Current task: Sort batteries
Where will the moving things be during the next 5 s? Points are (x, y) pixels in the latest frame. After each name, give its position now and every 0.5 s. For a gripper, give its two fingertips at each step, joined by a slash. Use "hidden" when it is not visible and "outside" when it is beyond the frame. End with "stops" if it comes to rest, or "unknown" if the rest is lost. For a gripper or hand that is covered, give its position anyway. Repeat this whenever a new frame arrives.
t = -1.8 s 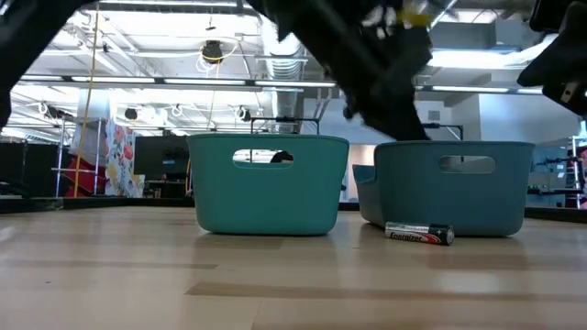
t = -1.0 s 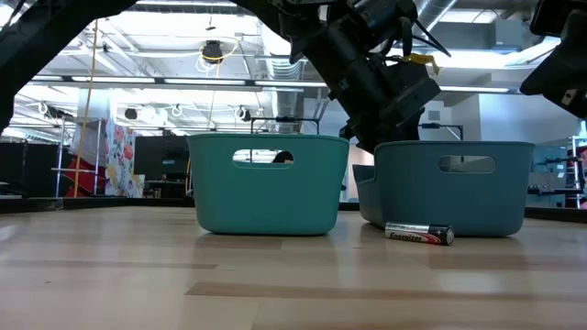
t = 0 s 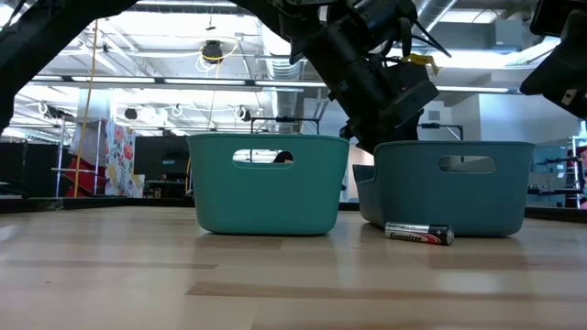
robot's left gripper: (409, 175)/(421, 176) (409, 175)/(421, 176) (406, 173)/(418, 174) (399, 130)/(410, 128) stops

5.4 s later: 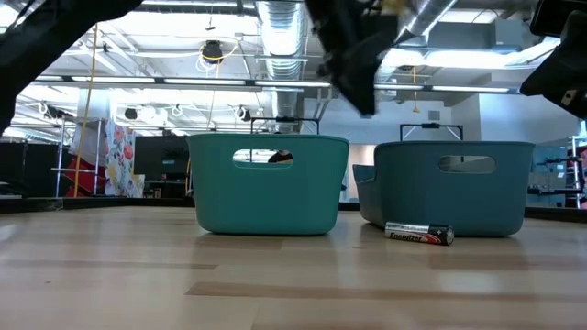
robot's left gripper: (368, 115)/(377, 116) (310, 143)/(316, 143) (304, 179)/(309, 178) (313, 194)/(319, 193) (305, 210)/(311, 210) (303, 217)/(308, 218) (302, 217)/(303, 217) (304, 217)/(305, 217) (310, 210)/(311, 210) (317, 157)/(319, 157) (322, 114)/(323, 113)
robot's right gripper: (525, 87)/(524, 91) (525, 87)/(524, 91) (529, 110)/(528, 113) (530, 114)/(529, 117) (530, 114)/(529, 117) (531, 117)/(530, 120) stops

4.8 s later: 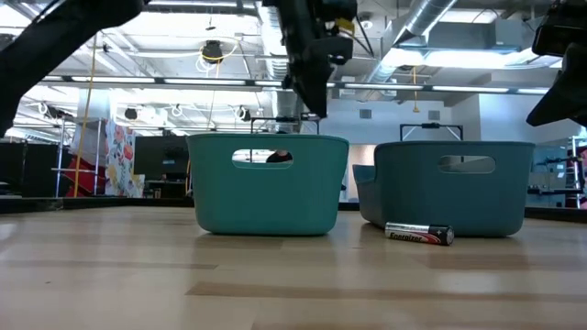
robot's left gripper: (319, 121)/(321, 120) (318, 137)/(319, 136) (276, 170)/(277, 170) (270, 187)/(275, 187) (272, 187)/(277, 186) (270, 186)/(280, 184) (270, 110)/(278, 105) (207, 95)/(211, 89) (194, 97)/(195, 91) (193, 101)/(194, 96) (181, 138)/(180, 137)
robot's right gripper: (531, 119)/(530, 121) (531, 119)/(530, 122) (531, 119)/(530, 122) (531, 119)/(530, 122) (531, 119)/(530, 122) (531, 119)/(530, 122) (531, 119)/(530, 122) (531, 119)/(530, 122) (531, 119)/(530, 122) (537, 109)/(536, 111) outside

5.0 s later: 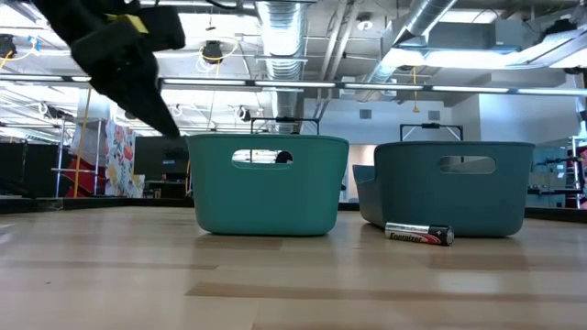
Energizer AA battery: (419, 234) (419, 234) (419, 234) (408, 232) hidden (390, 230) (388, 230) hidden hidden (373, 226) (373, 226)
blue plastic basket: (454, 189) (454, 189) (454, 189) (454, 189) (454, 189) (454, 189) (453, 189) (438, 190) (434, 190) stops
robot's left gripper: (181, 138)/(180, 137) (148, 112)/(143, 106) (134, 93)/(125, 82) (126, 93)/(115, 80) stops
robot's right gripper: outside outside (479, 198)/(496, 204) (394, 248)/(429, 246) (349, 244)/(381, 243) (408, 248)/(443, 257) (380, 241)/(409, 242) (345, 234)/(374, 233) (364, 200)/(392, 202) (442, 176)/(465, 178) (447, 190)/(447, 190)

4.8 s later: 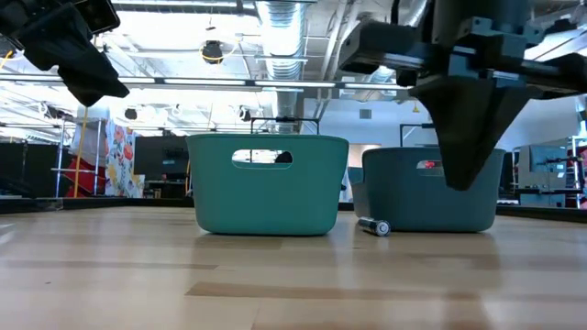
Energizer AA battery: (373, 226) (373, 226) (373, 226) (373, 226) (373, 226) (374, 226) (377, 226) (378, 226) (384, 218) (352, 177) (310, 128)
blue plastic basket: (433, 190) (432, 190) (416, 190) (410, 191) stops
robot's right gripper: (449, 188)/(451, 188) (446, 206)/(447, 206) (417, 212)/(417, 212) (397, 198)/(405, 199) (373, 213)/(394, 216) (356, 225)/(381, 230) (358, 238)/(382, 243) (366, 241)/(376, 244) (372, 222)/(382, 224) (380, 182)/(389, 184) (341, 93)/(350, 96)

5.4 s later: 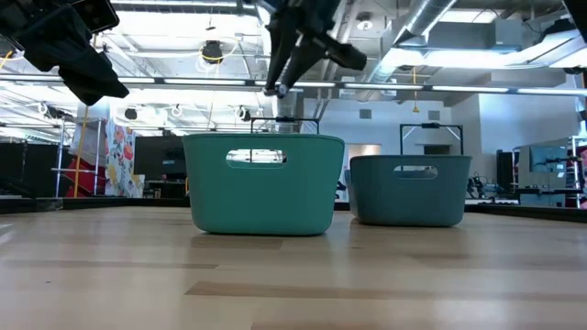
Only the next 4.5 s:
robot's left gripper: (128, 94)/(118, 81) (132, 94)/(124, 82) (134, 94)/(125, 83) (134, 95)/(125, 83) (133, 95)/(125, 83) (133, 95)/(124, 83) (133, 94)/(125, 82) (135, 93)/(126, 82) (139, 93)/(131, 82) (154, 72)/(146, 62)
robot's right gripper: (269, 88)/(275, 91) (289, 132)/(295, 135) (268, 159)/(275, 163) (251, 210)/(259, 213) (261, 198)/(272, 202) (257, 196)/(277, 203) (256, 155)/(275, 164) (354, 96)/(363, 103) (434, 124)/(438, 123) (444, 121)/(440, 126)

